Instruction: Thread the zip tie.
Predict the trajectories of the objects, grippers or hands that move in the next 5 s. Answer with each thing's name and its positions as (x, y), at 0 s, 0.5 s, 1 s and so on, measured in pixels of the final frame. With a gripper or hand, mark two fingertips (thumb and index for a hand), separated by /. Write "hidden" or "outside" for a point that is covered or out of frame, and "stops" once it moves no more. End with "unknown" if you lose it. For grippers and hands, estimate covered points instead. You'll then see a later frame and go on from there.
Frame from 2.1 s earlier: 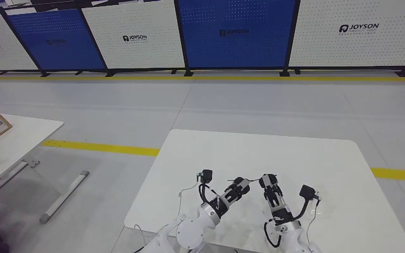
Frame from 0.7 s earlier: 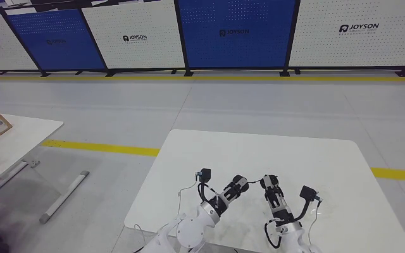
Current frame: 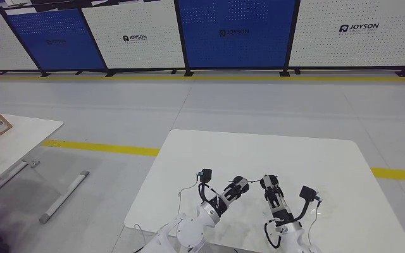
black zip tie: (253, 182) (253, 182) (247, 176) (244, 172) (244, 169) (245, 169) (247, 171) (251, 174) (253, 175) stops
robot's left gripper: (247, 178)/(247, 178) (249, 180)/(249, 180) (245, 176)/(245, 176) (239, 169)/(239, 169) (238, 167)/(238, 167) (239, 167)/(239, 167) (241, 169)/(241, 169) (245, 171)/(245, 171) (247, 173)/(247, 173) (248, 174)/(248, 174) (250, 175)/(250, 175)
robot's right gripper: (265, 175)/(265, 175) (261, 175)/(261, 175) (260, 175)/(267, 180) (268, 178)/(276, 184) (257, 184)/(282, 183) (254, 186)/(278, 185) (254, 185)/(279, 184) (253, 182)/(279, 181) (249, 179)/(263, 177) (249, 179)/(260, 176) (251, 178)/(258, 176)

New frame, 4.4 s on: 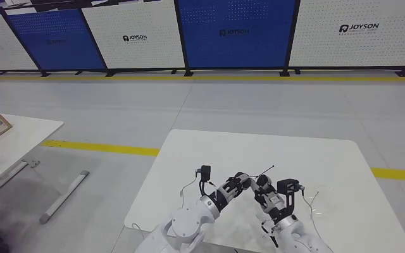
black zip tie: (255, 176) (255, 176) (255, 177) (254, 177) (253, 177) (251, 176) (250, 177) (250, 178) (248, 175) (240, 171) (230, 166)
robot's left gripper: (248, 174)/(248, 173) (250, 175)/(250, 175) (250, 176)/(250, 175) (250, 175)/(250, 175) (249, 173)/(250, 173) (249, 172)/(249, 171) (249, 173)/(249, 172) (251, 173)/(251, 173) (249, 172)/(249, 172) (237, 164)/(237, 164) (232, 163)/(232, 163)
robot's right gripper: (248, 179)/(260, 177) (250, 178)/(259, 176) (254, 177)/(254, 177) (253, 178)/(253, 178) (252, 179)/(252, 179) (252, 179)/(252, 179) (252, 180)/(252, 180) (252, 181)/(252, 180) (251, 180)/(255, 179) (258, 184)/(280, 180) (267, 183)/(287, 180)

